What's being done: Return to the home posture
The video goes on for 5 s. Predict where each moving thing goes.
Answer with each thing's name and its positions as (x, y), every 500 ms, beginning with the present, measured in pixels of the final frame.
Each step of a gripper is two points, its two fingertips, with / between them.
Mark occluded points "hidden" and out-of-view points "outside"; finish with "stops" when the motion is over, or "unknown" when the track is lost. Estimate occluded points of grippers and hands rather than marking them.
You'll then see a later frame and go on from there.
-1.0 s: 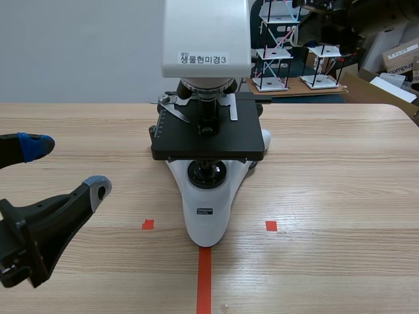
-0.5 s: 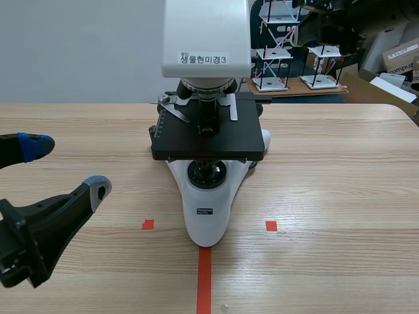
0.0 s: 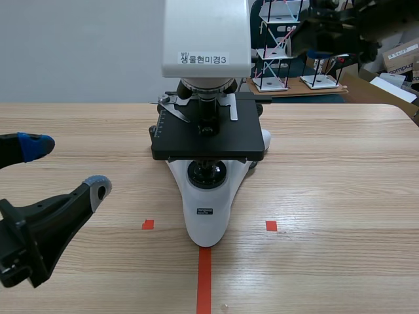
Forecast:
robot's right gripper: (293, 46)/(310, 49) outside (324, 123)/(361, 102) (356, 172)/(407, 142) (350, 149)/(404, 114) (365, 177)/outside (353, 166)/(408, 135) (346, 158)/(401, 127) stops

